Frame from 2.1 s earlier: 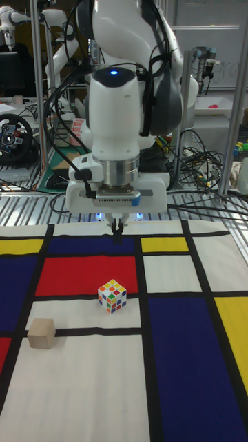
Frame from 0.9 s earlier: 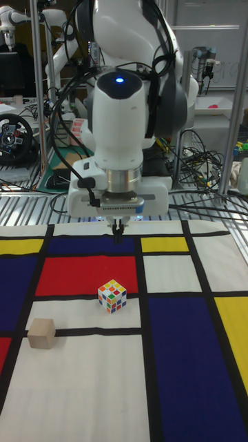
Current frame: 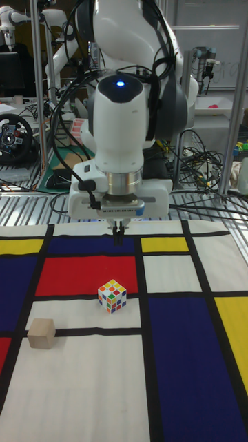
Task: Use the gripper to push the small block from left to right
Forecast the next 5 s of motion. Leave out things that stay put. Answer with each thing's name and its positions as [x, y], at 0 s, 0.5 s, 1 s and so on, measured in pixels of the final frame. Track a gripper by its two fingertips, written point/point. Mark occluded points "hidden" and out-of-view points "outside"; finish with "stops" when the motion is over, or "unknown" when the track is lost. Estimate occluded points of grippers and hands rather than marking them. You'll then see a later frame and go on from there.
robot gripper with black fingertips: [116, 245]/[121, 245] [116, 246]/[121, 246] [114, 249]/[119, 249] [109, 256]/[114, 256] [98, 262]/[102, 262] [82, 266]/[87, 266] [69, 270]/[73, 270] [65, 272]/[70, 272] [62, 274]/[66, 274] stops

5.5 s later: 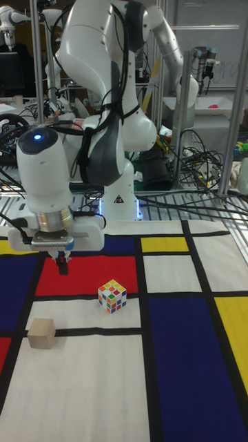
robot gripper with black fingertips: [62, 275]/[66, 275] [60, 278]/[65, 278] [42, 292]/[47, 292] [29, 302]/[33, 302] [19, 310]/[24, 310] [17, 319]/[22, 320] [15, 329]/[20, 329] [14, 336]/[19, 337] [15, 337]/[20, 337] [19, 337]/[24, 338] [24, 336]/[29, 337]

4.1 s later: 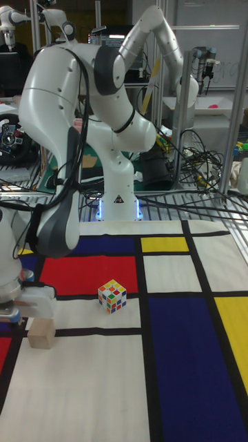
small wooden block: [41, 333] [41, 333] [44, 333] [49, 333] [54, 334] [58, 334] [62, 334] [62, 334] [62, 334] [62, 334] [64, 334]
robot gripper with black fingertips: [15, 337]/[20, 338] [20, 337]/[24, 338] [26, 336]/[30, 337] [32, 334]/[36, 335] [37, 332]/[41, 333] [39, 332]/[43, 332] [40, 331]/[45, 332] [40, 333]/[45, 333] [41, 334]/[46, 335] [41, 336]/[46, 337] [45, 336]/[50, 337]

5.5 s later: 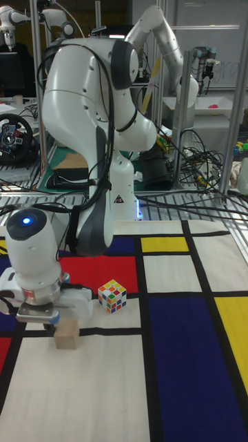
small wooden block: [67, 334] [72, 334] [78, 335] [84, 335] [90, 334] [91, 335] [92, 335] [92, 335] [92, 335] [93, 335] [96, 335]
robot gripper with black fingertips: [49, 336]/[54, 337] [55, 338]/[59, 338] [60, 339]/[65, 340] [67, 339]/[71, 340] [73, 338]/[78, 338] [74, 340]/[78, 340] [74, 341]/[79, 342] [74, 342]/[79, 342] [74, 342]/[79, 342] [75, 342]/[80, 342] [79, 343]/[84, 342]

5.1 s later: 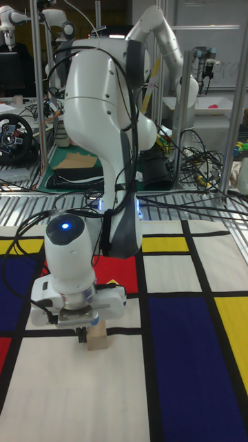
small wooden block: [97, 335] [104, 334] [119, 331] [133, 330] [146, 328] [153, 325] [160, 325] [167, 326] [171, 326] stops
robot gripper with black fingertips: [80, 343]/[85, 342] [87, 341]/[92, 341] [102, 336]/[107, 336] [116, 332]/[121, 332] [129, 329]/[134, 329] [136, 326]/[141, 326] [144, 325]/[148, 325] [152, 323]/[156, 323] [155, 322]/[160, 322] [154, 322]/[159, 322] [150, 324]/[155, 324]

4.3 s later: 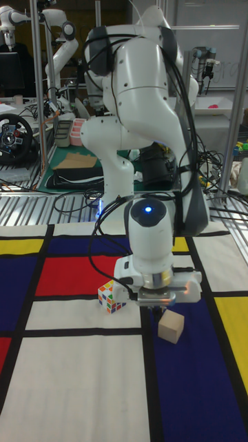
small wooden block: [171, 327] [171, 327] [172, 327] [172, 327] [172, 328] [175, 329] stops
robot gripper with black fingertips: [155, 322]/[160, 322] [152, 323]/[156, 324] [148, 324]/[153, 325] [150, 325]/[154, 326] [154, 326]/[158, 326] [158, 324]/[162, 325] [156, 321]/[161, 322] [149, 316]/[154, 317] [141, 310]/[146, 311] [128, 303]/[133, 304] [116, 296]/[121, 296]

